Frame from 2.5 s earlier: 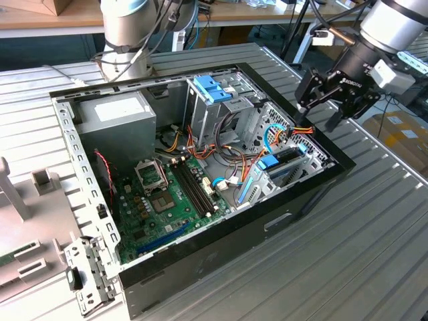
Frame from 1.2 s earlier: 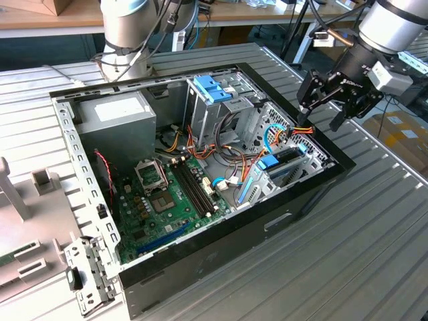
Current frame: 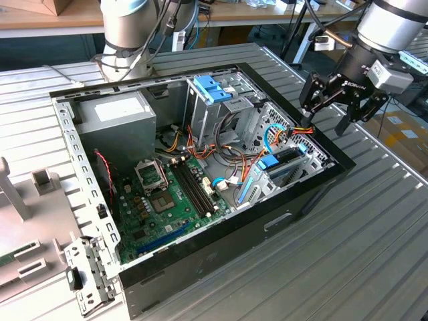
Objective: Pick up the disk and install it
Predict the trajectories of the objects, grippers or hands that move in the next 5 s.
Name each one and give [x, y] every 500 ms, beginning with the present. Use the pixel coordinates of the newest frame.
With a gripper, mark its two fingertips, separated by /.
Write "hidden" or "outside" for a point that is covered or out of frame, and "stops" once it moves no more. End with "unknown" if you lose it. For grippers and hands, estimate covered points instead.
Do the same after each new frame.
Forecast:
gripper: [307, 124]/[338, 130] [306, 126]/[338, 132] [304, 128]/[336, 134] [304, 129]/[336, 135] [304, 129]/[336, 135] [309, 132]/[329, 136] [312, 133]/[325, 136] [313, 132]/[326, 134] stops

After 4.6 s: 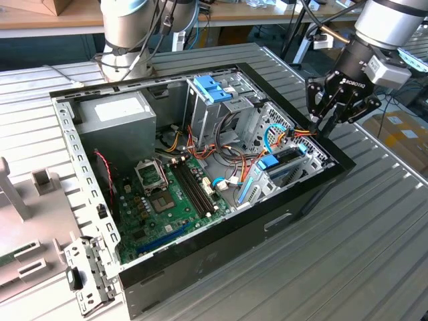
power cable with black connector: [301, 134] [301, 134] [302, 134] [302, 134] [301, 133] [300, 131] [295, 131] [288, 132] [286, 133] [284, 134] [283, 134]
gripper: [315, 129]/[327, 132] [317, 130]/[325, 131] [319, 130]/[323, 131] [319, 130]/[323, 131] [320, 127]/[324, 128] [317, 126]/[320, 127] [312, 126]/[316, 127] [305, 128]/[308, 129] [302, 130]/[306, 130] stops

